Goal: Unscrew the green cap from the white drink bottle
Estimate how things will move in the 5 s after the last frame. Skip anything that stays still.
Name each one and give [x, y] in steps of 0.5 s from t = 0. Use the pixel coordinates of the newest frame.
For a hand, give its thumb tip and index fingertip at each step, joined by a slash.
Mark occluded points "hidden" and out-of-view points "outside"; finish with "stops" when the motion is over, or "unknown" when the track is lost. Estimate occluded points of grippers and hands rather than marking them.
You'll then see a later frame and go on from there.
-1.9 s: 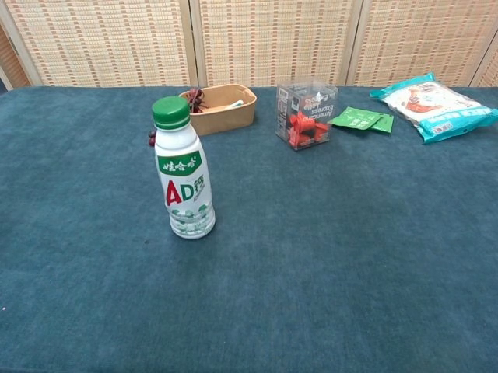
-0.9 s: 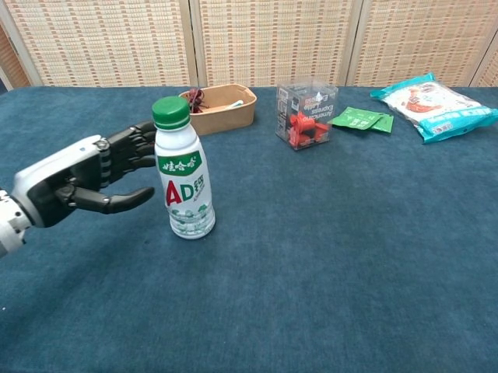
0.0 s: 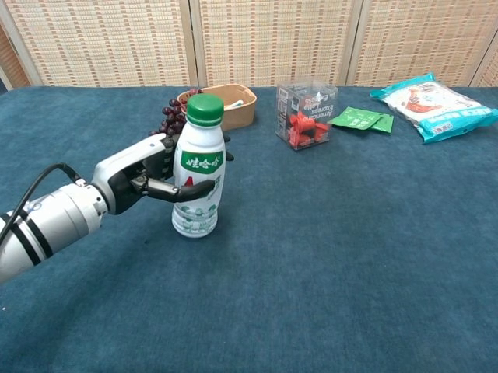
white drink bottle: [199, 173] [197, 180] [199, 185] [187, 160] [197, 182] [201, 189] stops
green bottle cap: [205, 108] [209, 116] [211, 116] [182, 83] [201, 115] [209, 123] [211, 124] [207, 127] [202, 129] [207, 127] [210, 129]
left robot hand: [212, 183]/[224, 136] [213, 191]/[225, 159] [217, 193]/[225, 164] [205, 164]/[212, 136] [217, 192]/[222, 165] [221, 199]/[227, 173] [222, 200]/[229, 174] [224, 203]/[230, 180] [227, 204]/[229, 186] stops
right robot hand: outside outside [441, 143]/[373, 46] [393, 153]/[324, 73] [373, 160]/[304, 85] [331, 174]/[266, 107] [295, 179]/[237, 112] [268, 184]/[214, 113] [248, 191]/[188, 119] [247, 188]/[185, 118] [268, 170]/[212, 105]

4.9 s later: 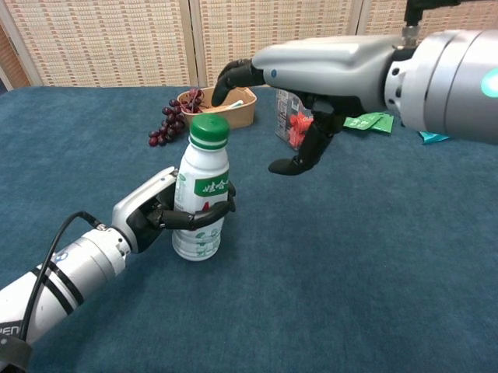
white drink bottle: [202, 192] [204, 192] [205, 193] [205, 193] [203, 192] [198, 189] [197, 187] [198, 186] [198, 185] [193, 187] [191, 187]
green bottle cap: [209, 129] [213, 129] [217, 132] [217, 130] [230, 123] [298, 126] [357, 204] [341, 284] stops
left robot hand: [230, 205]/[232, 188] [232, 205]/[233, 190] [232, 207]/[235, 191] [232, 208]/[235, 193] [231, 208]/[233, 192] [226, 205]/[229, 188] [226, 203]/[228, 186] [226, 202]/[229, 178] [226, 202]/[227, 147] [219, 203]/[222, 145] [200, 204]/[206, 137]
right robot hand: [271, 168]/[215, 103] [259, 176]/[202, 113] [237, 159]/[194, 113] [224, 150]/[195, 114] [235, 142]/[212, 110] [304, 144]/[280, 114] [371, 200]/[339, 166] [377, 197]/[320, 129] [381, 185]/[323, 116] [380, 181]/[323, 111] [387, 177]/[329, 104]

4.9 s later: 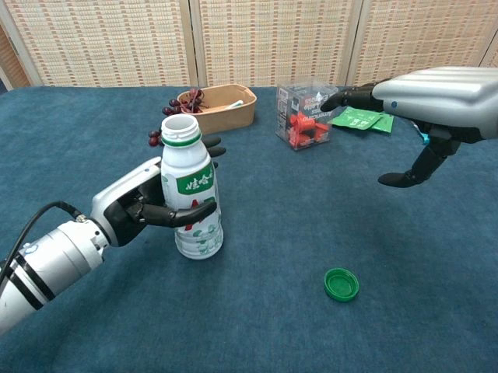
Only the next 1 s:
left robot hand: [215, 204]/[219, 141] [140, 200]/[153, 124] [26, 195]/[41, 112]
right robot hand: [380, 180]/[322, 109] [417, 165]/[355, 85] outside

